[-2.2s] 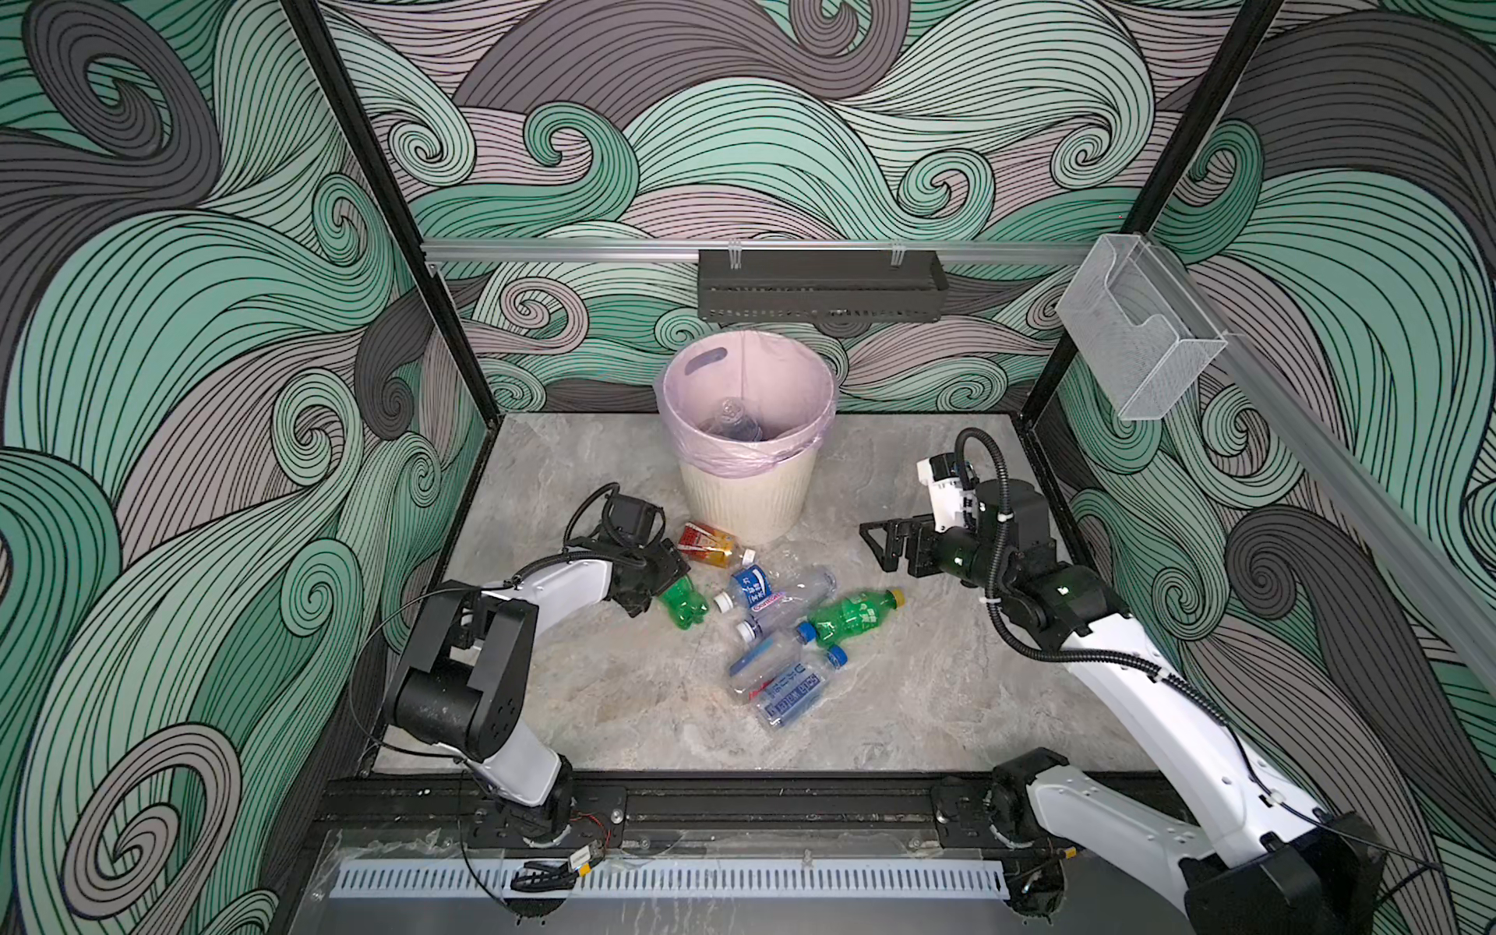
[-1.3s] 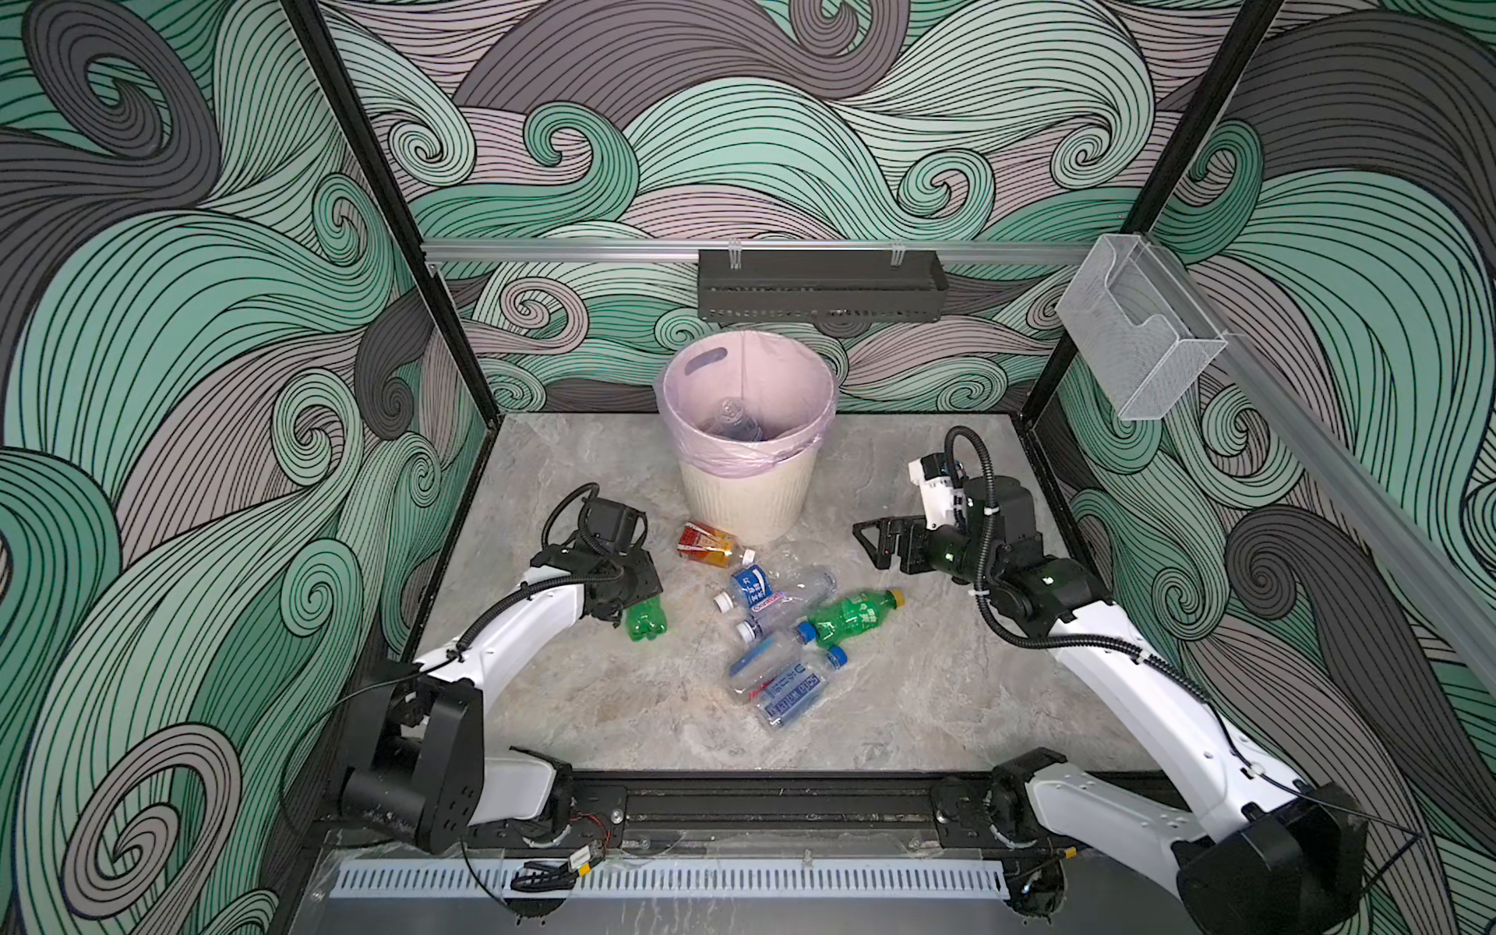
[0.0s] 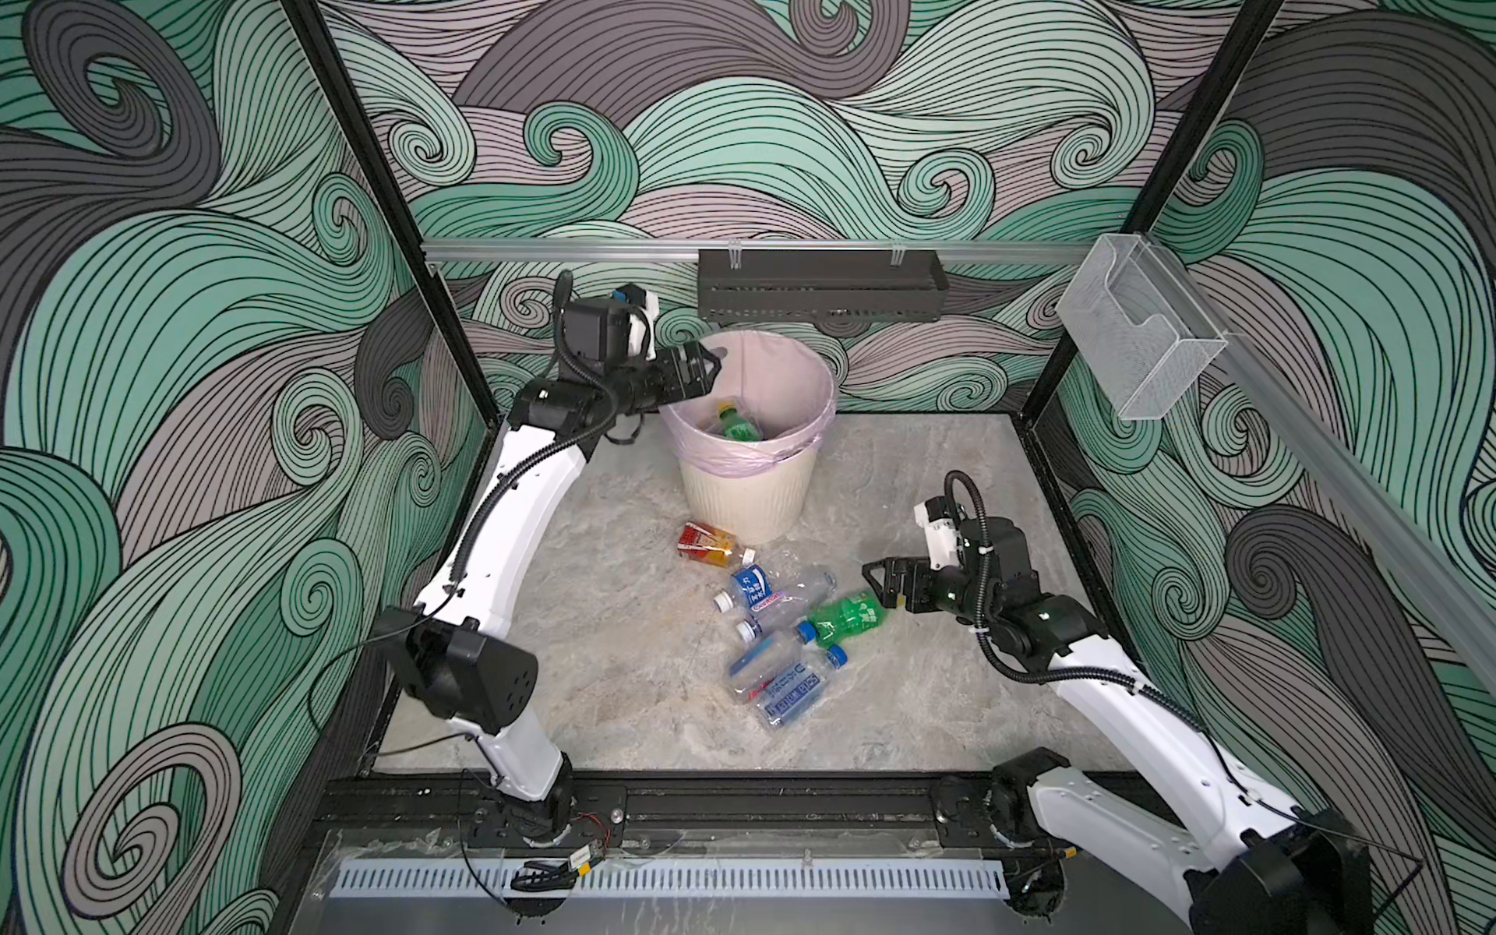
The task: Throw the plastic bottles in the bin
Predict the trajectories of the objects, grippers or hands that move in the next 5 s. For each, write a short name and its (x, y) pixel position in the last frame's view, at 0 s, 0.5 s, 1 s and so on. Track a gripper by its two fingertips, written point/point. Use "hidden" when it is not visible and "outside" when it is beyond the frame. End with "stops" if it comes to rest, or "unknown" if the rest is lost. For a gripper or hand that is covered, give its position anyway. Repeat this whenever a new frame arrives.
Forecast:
robot's left gripper: (670, 375)/(719, 362) (625, 492)/(677, 492) (631, 532)/(671, 534) (658, 536)/(690, 534) (676, 530)/(702, 529) (686, 554)/(705, 552) (673, 587)/(702, 586) (672, 547)/(706, 560) (672, 536)/(697, 570) (693, 533)/(708, 572) (705, 550)/(716, 584)

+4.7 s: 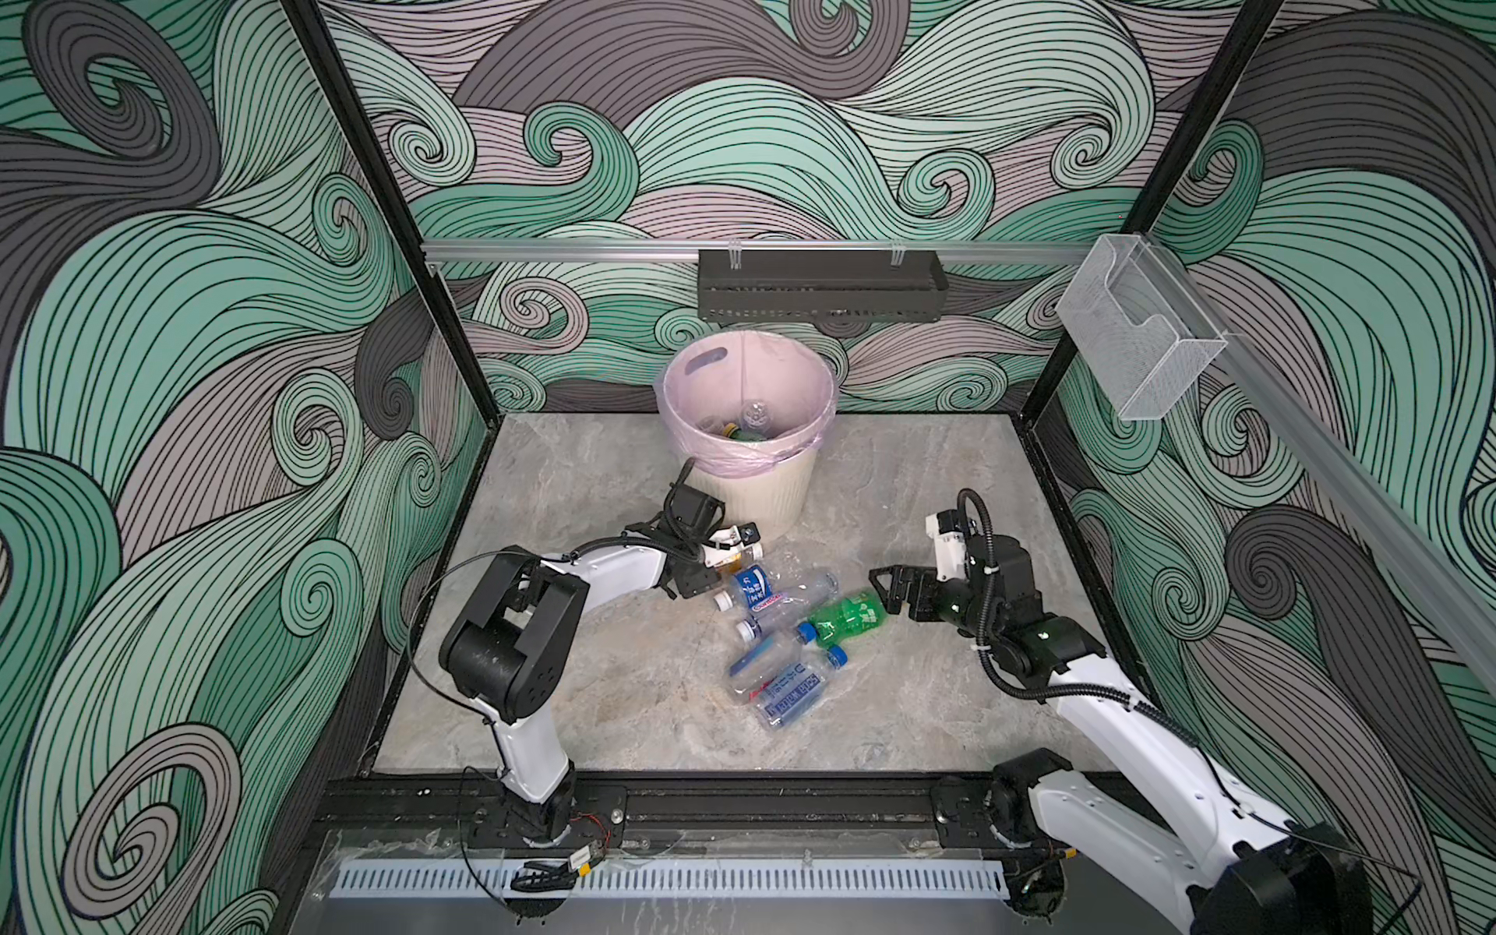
amber drink bottle: (725, 561) (727, 568) (721, 565) (689, 547) (671, 518) (721, 429) (787, 406) stops
robot's left gripper: (698, 541)/(711, 578) (709, 556)/(717, 584) (699, 553)/(715, 579) (660, 546)/(690, 562) (631, 575)/(664, 583) (689, 340)/(752, 355) (653, 437)/(718, 454) (601, 524)/(668, 539) (596, 543)/(662, 556) stops
robot's right gripper: (871, 574)/(919, 577) (875, 574)/(924, 577) (875, 578)/(923, 581) (874, 581)/(923, 584) (865, 571)/(912, 576) (866, 571)/(912, 576) (874, 582)/(922, 587) (870, 587)/(916, 603) (860, 599)/(902, 623) (851, 601)/(888, 626) (853, 601)/(883, 621)

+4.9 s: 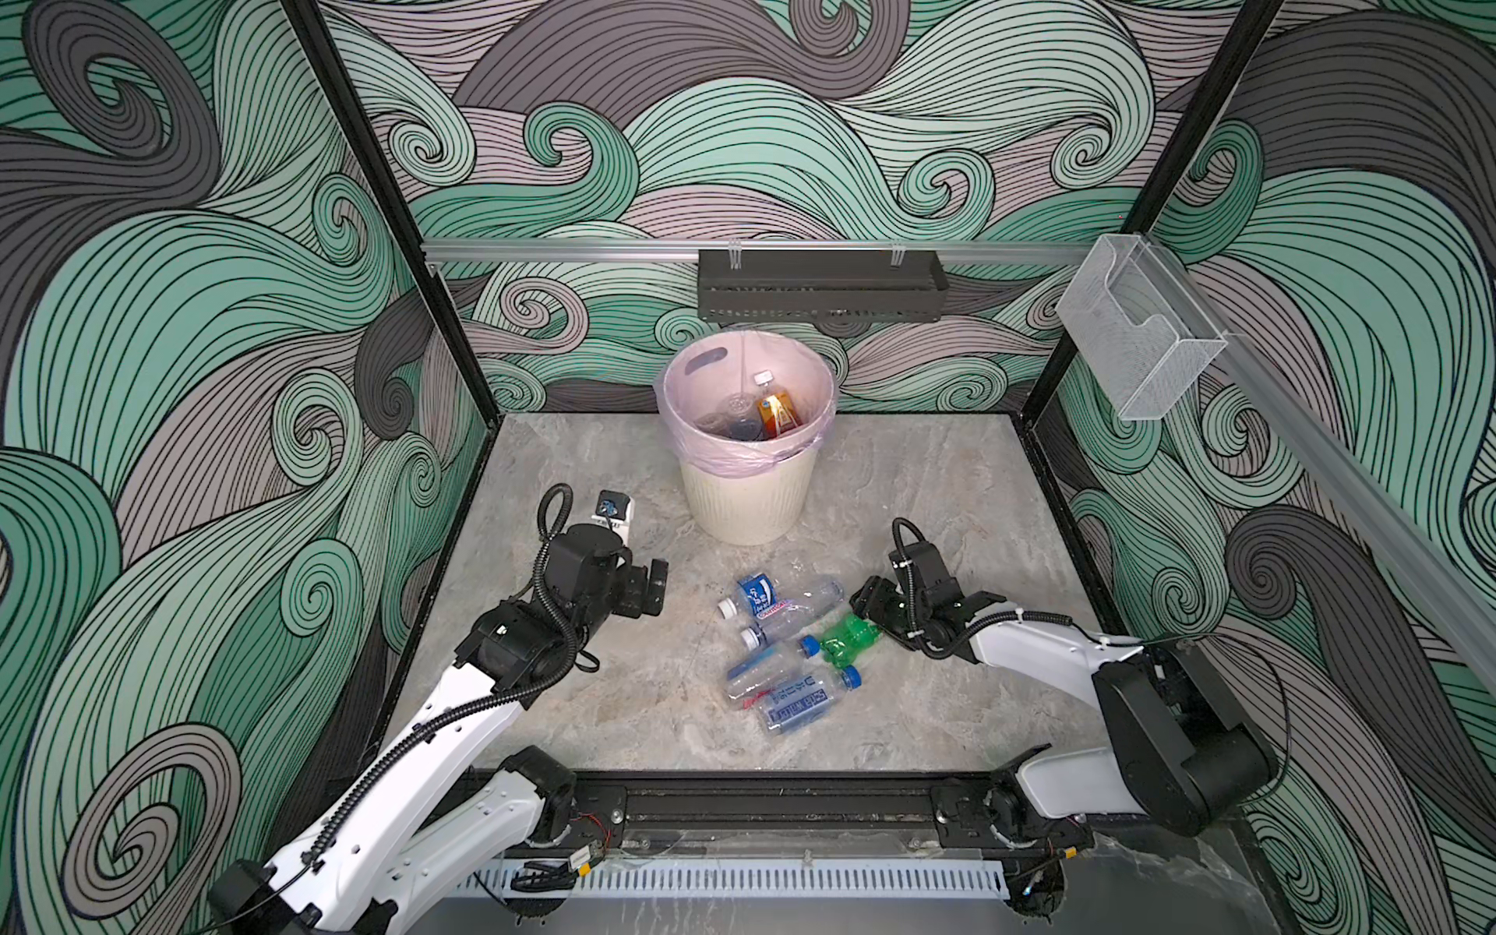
green bottle with yellow cap: (856, 631) (869, 631) (881, 618) (866, 579) (802, 420) (726, 398) (718, 404) stops
robot's right gripper: (852, 601)/(883, 622) (875, 594)/(904, 612) (887, 578)/(916, 592) (870, 554)/(896, 566) (803, 345)/(825, 358) (790, 395)/(831, 400) (835, 554)/(876, 539) (820, 656)/(845, 606) (796, 714)/(805, 655) (796, 727)/(802, 676) (796, 721)/(802, 682)

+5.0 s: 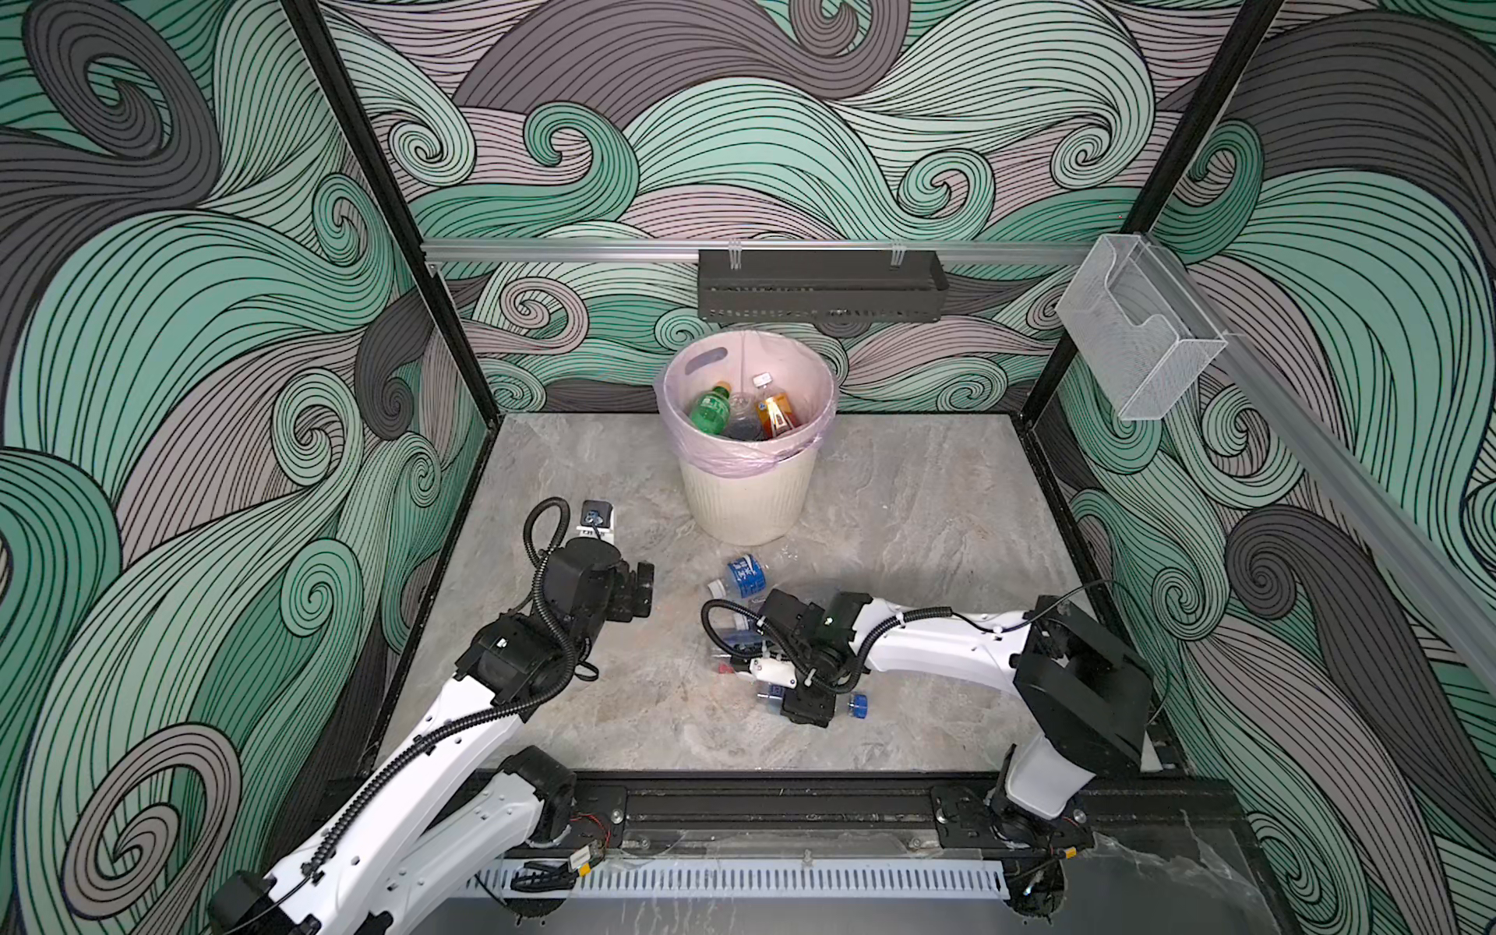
blue-capped bottle with blue lettering: (811, 701) (809, 669) (847, 622) (856, 549) (797, 357) (753, 423) stops
robot's left gripper: (577, 557)/(644, 564) (576, 558)/(643, 564) (576, 558)/(643, 564) (578, 559)/(644, 565) (580, 560)/(646, 567) (595, 564)/(659, 574) (658, 566)/(706, 594) (706, 598)/(739, 637) (733, 616)/(762, 655) (748, 636)/(772, 672) (744, 651)/(764, 681)
robot's right gripper: (796, 721)/(802, 682) (784, 678)/(797, 649) (827, 603)/(851, 593) (839, 567)/(864, 561) (760, 318)/(803, 313) (810, 443)/(860, 420) (845, 583)/(895, 561) (851, 584)/(904, 567) stops

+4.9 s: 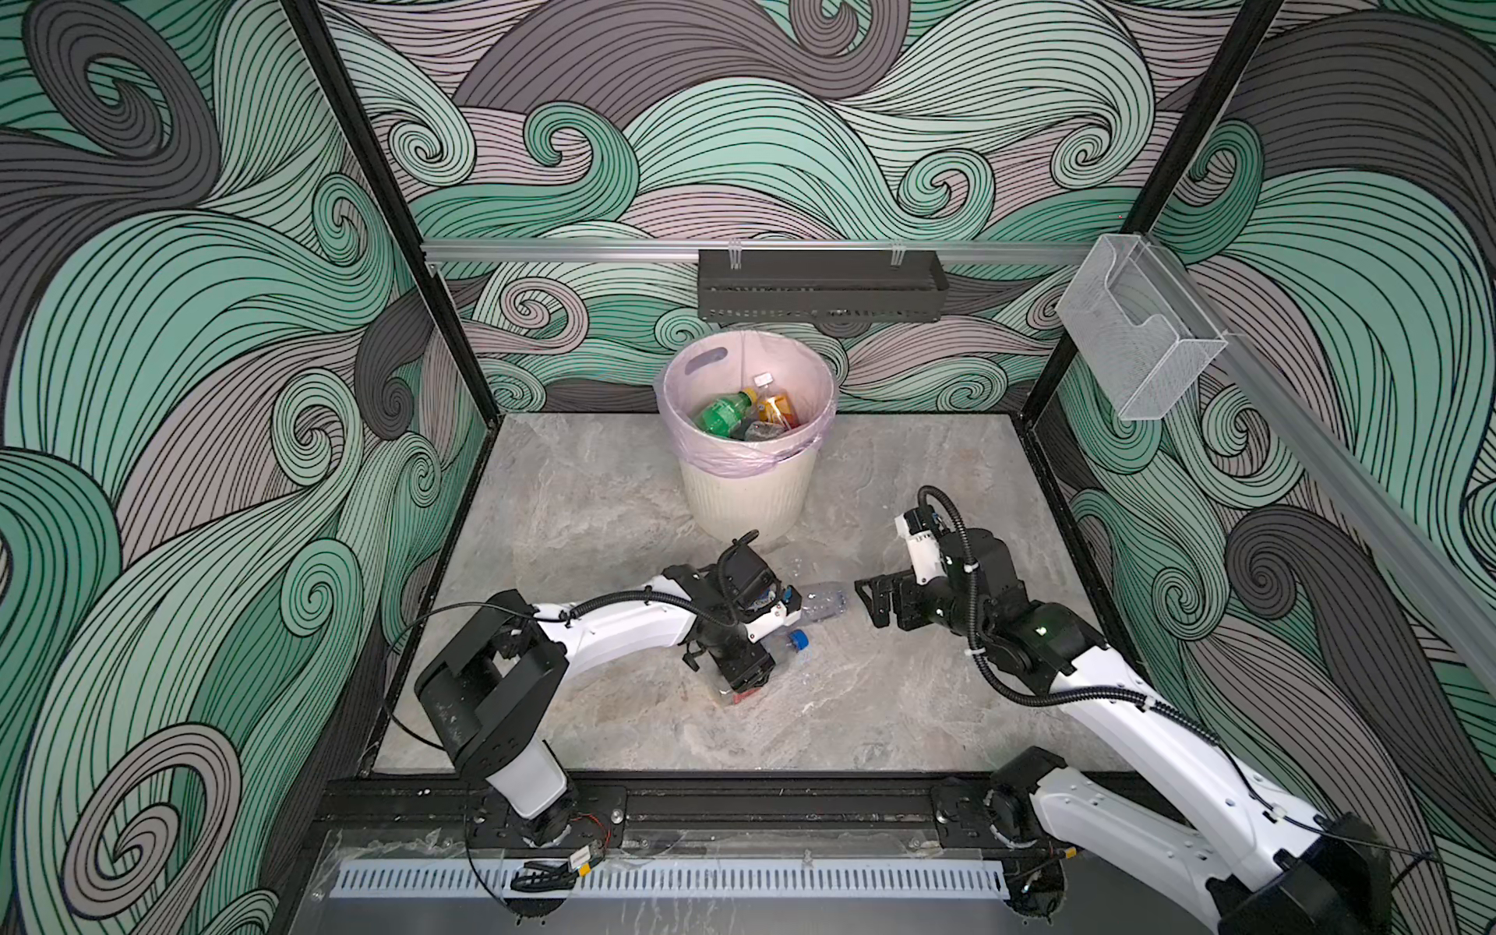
blue-capped bottle with red label: (760, 664) (757, 660) (744, 632) (686, 571) (706, 445) (739, 376) (782, 406) stops
robot's left gripper: (744, 652)/(765, 683) (744, 652)/(762, 677) (737, 630)/(755, 650) (663, 582)/(688, 593) (646, 530)/(673, 538) (690, 346)/(755, 363) (605, 465)/(676, 485) (552, 565)/(625, 574) stops
robot's right gripper: (857, 585)/(911, 571) (857, 585)/(911, 572) (856, 587)/(910, 574) (853, 589)/(907, 576) (848, 588)/(901, 574) (842, 585)/(893, 569) (797, 615)/(832, 575) (778, 637)/(796, 590) (774, 630)/(790, 588) (777, 645)/(791, 607) (777, 645)/(790, 617)

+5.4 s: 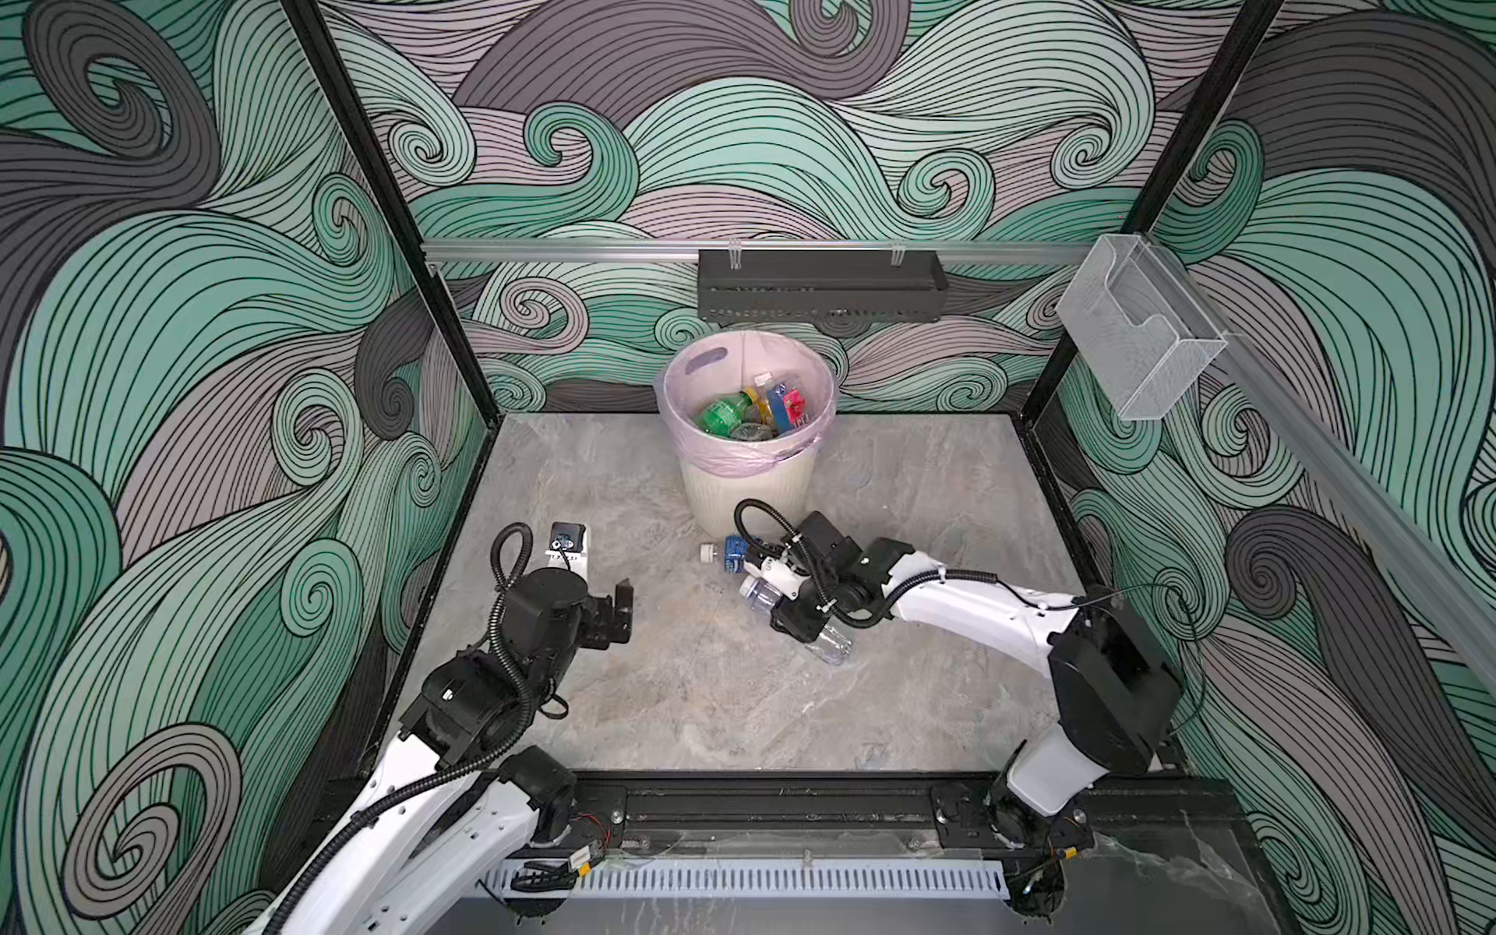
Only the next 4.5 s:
clear bottle with white cap: (797, 619) (818, 593) (834, 560) (790, 457) (728, 382) stops
robot's left gripper: (558, 575)/(628, 582) (563, 571)/(633, 579) (578, 568)/(645, 577) (590, 562)/(655, 571) (589, 562)/(655, 569) (591, 567)/(656, 575) stops
robot's right gripper: (775, 625)/(790, 604) (813, 604)/(834, 591) (826, 590)/(847, 579) (774, 407)/(803, 392) (727, 419)/(772, 396) (755, 499)/(790, 455) (745, 580)/(768, 538) (748, 588)/(771, 548) (746, 583)/(769, 544) (736, 584)/(757, 545)

